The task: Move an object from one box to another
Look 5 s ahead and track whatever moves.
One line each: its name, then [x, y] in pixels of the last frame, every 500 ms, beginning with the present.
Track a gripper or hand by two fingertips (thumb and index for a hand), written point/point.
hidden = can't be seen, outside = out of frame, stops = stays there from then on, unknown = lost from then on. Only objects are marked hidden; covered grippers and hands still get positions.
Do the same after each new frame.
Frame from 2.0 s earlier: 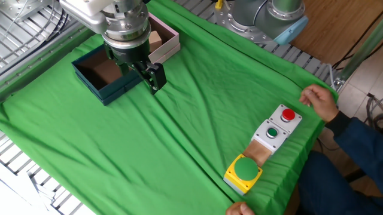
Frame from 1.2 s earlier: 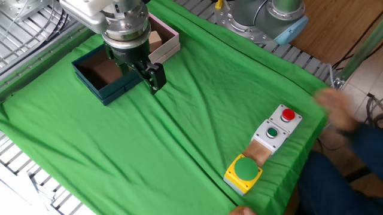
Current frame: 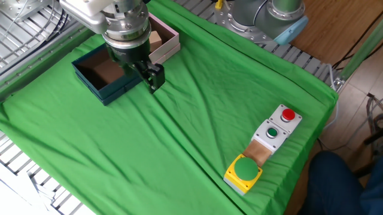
gripper: [143, 83]/[142, 83] [158, 76]/[157, 76] [155, 69]/[154, 69] [145, 56]/[144, 56] [142, 52]/[142, 52] [139, 52]/[138, 51] [139, 51]/[138, 51] [136, 50]/[135, 50] [136, 41]/[124, 38] [139, 33]/[125, 32] [146, 33]/[137, 33]

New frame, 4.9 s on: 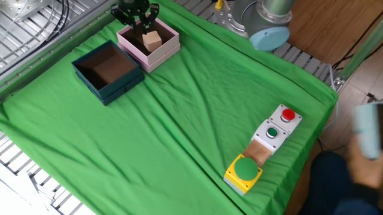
light blue box: [373, 130] [341, 110] [318, 108] [301, 167] [261, 205] [207, 211] [203, 208] stops
three-button control panel: [262, 149] [262, 149] [262, 149] [262, 149] [262, 149] [262, 149] [262, 149] [260, 151] [255, 158] [252, 161] [252, 161]
hand on the left: [381, 153]/[355, 137] [348, 138]/[318, 131] [338, 157]/[320, 145] outside outside outside outside outside outside [369, 180]/[343, 181] [293, 189]/[281, 176]
hand on the right: outside [368, 121]/[371, 97] [348, 122]/[347, 109] [331, 178]/[329, 163] [320, 212]/[310, 198] [324, 195]/[307, 184] [311, 128]/[304, 116] [298, 133]/[291, 112] [296, 135]/[285, 115] [295, 139]/[282, 119] [298, 122]/[290, 122]
gripper: [146, 33]/[136, 33] [149, 35]/[137, 35] [146, 36]/[143, 36] [150, 34]/[148, 34] [158, 30]/[137, 34] [164, 29]/[139, 36] [164, 31]/[140, 39] [162, 34]/[138, 42] [161, 36]/[138, 43] [157, 38]/[139, 44] [150, 42]/[147, 43]

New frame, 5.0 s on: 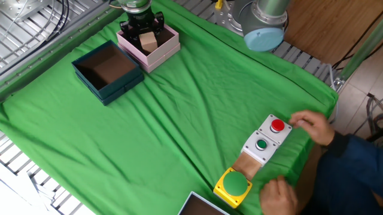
wooden cube: [148, 42] [151, 41] [140, 34] [126, 35] [112, 48] [107, 58] [109, 63] [112, 67] stops
gripper: [151, 42]/[145, 43] [151, 40]/[151, 40] [144, 30]/[144, 30] [127, 32]/[126, 32] [108, 47]/[107, 47] [107, 57]/[102, 57] [117, 58]/[95, 62] [102, 59]/[102, 59] [133, 46]/[133, 46] [152, 40]/[151, 40] [170, 49]/[170, 49]

